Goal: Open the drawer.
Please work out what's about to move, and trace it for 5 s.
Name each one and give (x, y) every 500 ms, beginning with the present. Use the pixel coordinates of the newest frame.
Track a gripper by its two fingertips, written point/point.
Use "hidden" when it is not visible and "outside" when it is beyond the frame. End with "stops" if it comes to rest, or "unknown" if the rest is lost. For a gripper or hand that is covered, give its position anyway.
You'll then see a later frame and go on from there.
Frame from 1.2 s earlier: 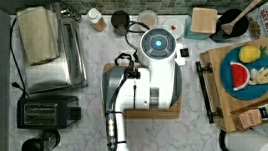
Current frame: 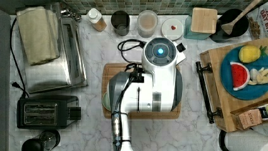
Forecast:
wooden drawer with black handle: (237, 86) (237, 86) (237, 86) (237, 86) (237, 86) (237, 86) (237, 86) (237, 86) (237, 86) (235, 86) (230, 87)
gripper: (165, 75)/(144, 70) (174, 78)/(154, 80) (191, 82)/(172, 87) (210, 82)/(190, 86) (216, 77)/(196, 82) (209, 83)/(191, 89) (209, 82)/(190, 86) (209, 86)/(191, 89) (207, 91)/(190, 94) (206, 95)/(190, 98) (201, 95)/(184, 97)

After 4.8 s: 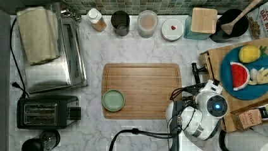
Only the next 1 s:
wooden drawer with black handle: (233, 87) (223, 89) (202, 94)
gripper: (204, 95)/(187, 99) (194, 95)/(177, 96) (168, 100)/(152, 103)

